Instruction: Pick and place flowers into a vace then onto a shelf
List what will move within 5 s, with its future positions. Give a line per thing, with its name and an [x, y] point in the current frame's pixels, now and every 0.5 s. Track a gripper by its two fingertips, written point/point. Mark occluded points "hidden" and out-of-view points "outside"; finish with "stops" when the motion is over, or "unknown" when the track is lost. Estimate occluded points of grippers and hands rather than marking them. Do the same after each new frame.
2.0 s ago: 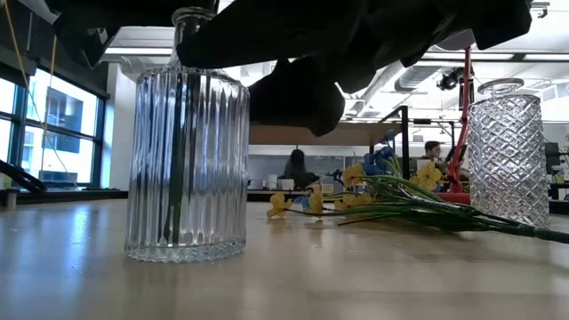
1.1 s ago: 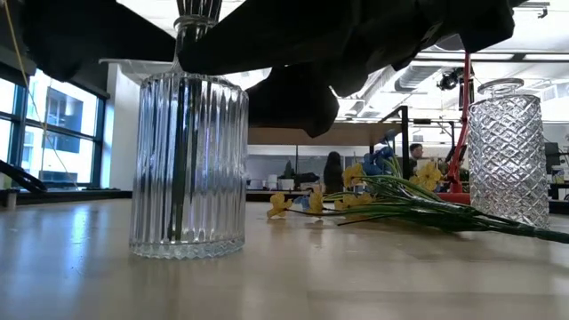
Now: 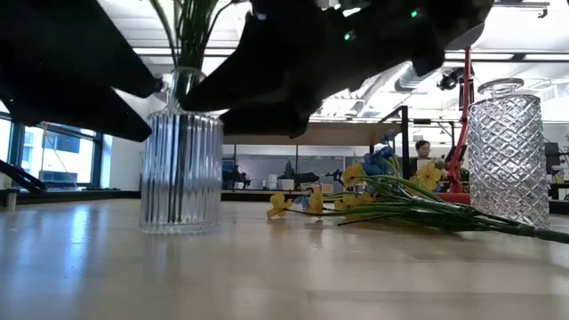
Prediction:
ribbed clear glass vase: [182, 159] [185, 162] [187, 164] [187, 164] [187, 164] [205, 166] [216, 166] stops
pink flower bunch: [188, 78] [192, 74] [194, 71] [194, 71] [194, 71] [211, 72] [221, 73] [221, 73] [221, 73] [221, 73] [227, 73]
robot's left gripper: [143, 134]/[146, 85] [128, 153]/[145, 129] [136, 152]/[155, 134] [145, 156]/[163, 147] [144, 182]/[163, 180] [167, 162]/[197, 146] [171, 144]/[199, 136] [120, 180]/[138, 171] [138, 174]/[167, 156] [183, 142]/[220, 130] [195, 163]/[237, 161]
robot's right gripper: [201, 132]/[219, 146] [210, 154]/[225, 164] [208, 148]/[223, 160] [253, 104]/[264, 122] [317, 90]/[321, 102] [335, 100]/[333, 105] [327, 98]/[325, 106] [324, 99]/[324, 108] [323, 99]/[324, 108] [327, 110]/[327, 116] [319, 116]/[322, 121]

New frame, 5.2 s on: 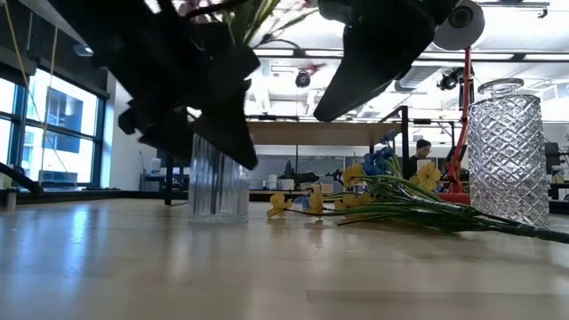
ribbed clear glass vase: [220, 165] [235, 166] [246, 165] [252, 164] [259, 162] [249, 106] [246, 41] [254, 57] [253, 70] [250, 82] [248, 94]
pink flower bunch: [230, 73] [244, 73] [252, 73] [260, 72] [267, 71] [252, 46] [244, 20] [254, 27] [255, 32] [253, 38] [252, 43]
robot's left gripper: [214, 171]/[257, 169] [223, 175]/[262, 177] [237, 185]/[276, 189] [240, 186]/[278, 190] [248, 185]/[287, 186] [240, 130]/[275, 125] [237, 67]/[268, 59] [248, 79]/[273, 76] [238, 98]/[264, 97] [235, 106]/[261, 104] [238, 114]/[265, 113]
robot's right gripper: [319, 116]/[322, 121] [325, 121]/[327, 125] [330, 126]/[332, 129] [331, 127]/[333, 130] [332, 126]/[334, 127] [336, 85]/[341, 90] [376, 46]/[386, 54] [407, 63]/[417, 62] [411, 95]/[423, 96] [400, 87]/[411, 91] [399, 87]/[411, 91]

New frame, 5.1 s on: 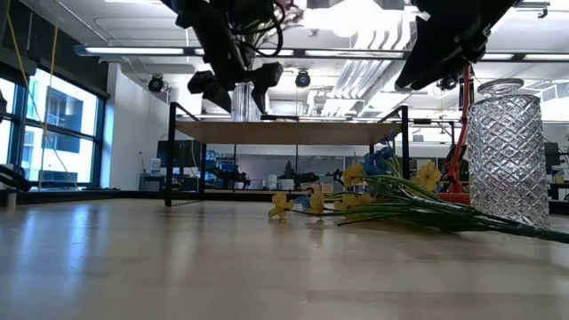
diamond-patterned glass vase: [508, 157] [508, 157] [508, 157] [508, 157] [508, 157] [508, 157] [508, 157] [508, 157] [508, 157] [502, 157] [493, 157]
robot's left gripper: [236, 116]/[265, 114] [235, 117]/[263, 117] [229, 117]/[261, 118] [222, 107]/[254, 108] [217, 91]/[253, 82] [224, 70]/[266, 29] [212, 61]/outside [215, 87]/[261, 22] [273, 98]/[319, 44] [313, 93]/[356, 41] [309, 97]/[351, 47]
robot's right gripper: [399, 87]/[411, 91] [400, 88]/[411, 91] [398, 86]/[410, 89] [401, 89]/[411, 90] [410, 80]/[417, 83] [444, 78]/[449, 92] [551, 43]/[528, 76] outside/[564, 125] [555, 116]/[534, 124] [493, 110]/[486, 118] [479, 131]/[476, 137]

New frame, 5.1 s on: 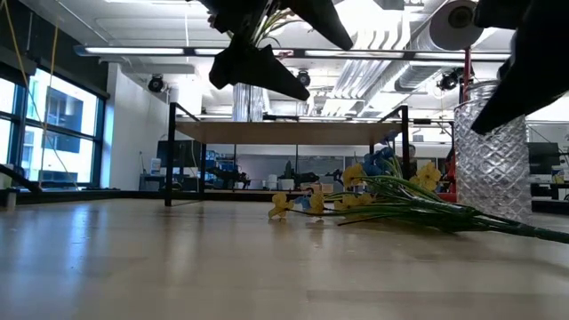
yellow flower bunch: [412, 205] [412, 205] [412, 205] [412, 205] [412, 205] [412, 205] [416, 207] [417, 208] [424, 214] stops
blue flower bunch: [391, 188] [391, 188] [391, 188] [391, 188] [391, 188] [391, 188] [394, 190] [397, 191] [405, 193] [409, 193] [410, 191]
diamond-patterned glass vase: [492, 157] [509, 158] [527, 159] [541, 159] stops
robot's left gripper: [309, 97]/[351, 47] [308, 98]/[350, 48] [305, 115]/[350, 69] [342, 172]/[403, 116] [344, 169]/[404, 114] [393, 200]/[467, 144] [395, 214]/[459, 184] [418, 205]/[439, 195] [419, 216]/[419, 216] [397, 208]/[401, 206] [396, 195]/[441, 172]
robot's right gripper: [472, 131]/[470, 136] [485, 159]/[484, 159] [523, 168]/[515, 162] [563, 181]/[543, 171] [565, 151]/[540, 148] outside outside outside outside outside outside

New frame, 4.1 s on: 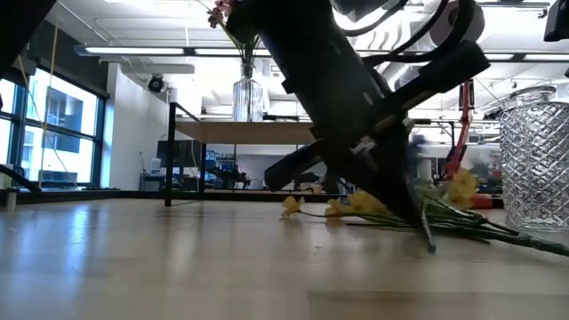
blue flower bunch: [407, 194] [409, 192] [411, 191] [420, 188] [438, 174] hidden hidden [452, 9] hidden [454, 10] [465, 21]
robot's left gripper: [414, 223]/[414, 222] [393, 192]/[410, 185] [407, 197]/[449, 174] [422, 224]/[444, 214] [410, 231]/[416, 228] [391, 77]/[395, 74] outside outside outside outside [420, 28]/[438, 18]
robot's right gripper: outside outside outside outside outside outside outside/[561, 71] outside outside outside outside

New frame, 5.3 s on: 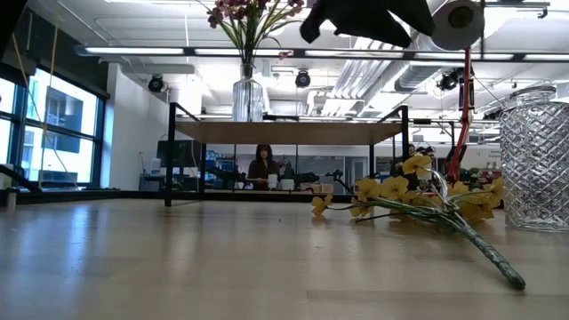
yellow flower bunch: [423, 209] [423, 209] [423, 209] [423, 209] [423, 209] [423, 209] [423, 209] [423, 209] [421, 209] [414, 211] [400, 211]
blue flower bunch: [483, 25] [518, 27] [517, 34] [521, 36] [461, 43] [457, 34] [460, 27] [461, 18] [461, 12] [461, 9] hidden
diamond-patterned glass vase: [541, 160] [541, 160] [541, 160] [541, 160] [541, 160] [541, 160] [541, 160] [536, 160] [514, 161] [495, 159] [460, 158]
robot's left gripper: [408, 43]/[432, 29] [394, 49]/[417, 37] [393, 51]/[416, 40] [411, 49]/[435, 33] [455, 60]/[487, 40] [467, 114]/[541, 86] [482, 124]/[552, 93] [510, 125]/outside [492, 153]/[550, 144] [474, 191]/[539, 192] [417, 201]/[477, 210]

